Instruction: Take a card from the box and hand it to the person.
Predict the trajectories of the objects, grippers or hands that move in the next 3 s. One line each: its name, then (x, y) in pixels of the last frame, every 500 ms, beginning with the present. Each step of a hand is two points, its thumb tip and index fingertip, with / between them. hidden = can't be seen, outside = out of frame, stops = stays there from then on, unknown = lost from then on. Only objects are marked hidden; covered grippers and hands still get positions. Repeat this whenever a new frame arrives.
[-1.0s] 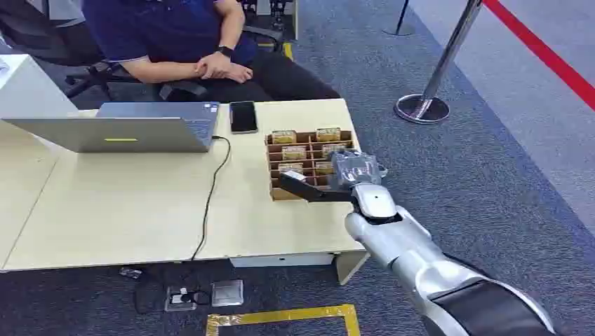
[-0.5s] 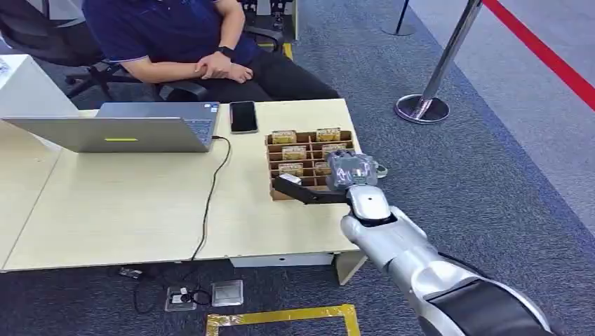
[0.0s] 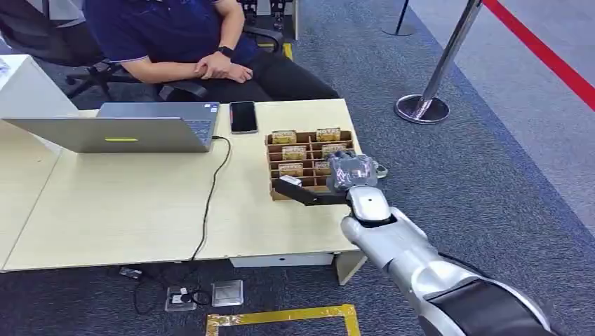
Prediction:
small yellow printed card: (327, 169) (327, 169) (329, 170) hidden (336, 144) (333, 137) (330, 127)
robot hand: (331, 174)/(331, 164) (331, 174)/(332, 164) (331, 173)/(332, 166) (330, 165)/(332, 157) (343, 154)/(345, 147) (348, 144)/(351, 137) (343, 133)/(346, 127)
human hand on the left: (250, 71)/(251, 77) (250, 71)/(251, 77) (251, 70)/(252, 76) (249, 68)/(254, 77) (286, 77)/(275, 92) (316, 95)/(298, 118) (322, 114)/(312, 143)
human hand on the right: (196, 68)/(202, 77) (195, 68)/(201, 77) (196, 68)/(201, 77) (215, 65)/(220, 76) outside outside outside

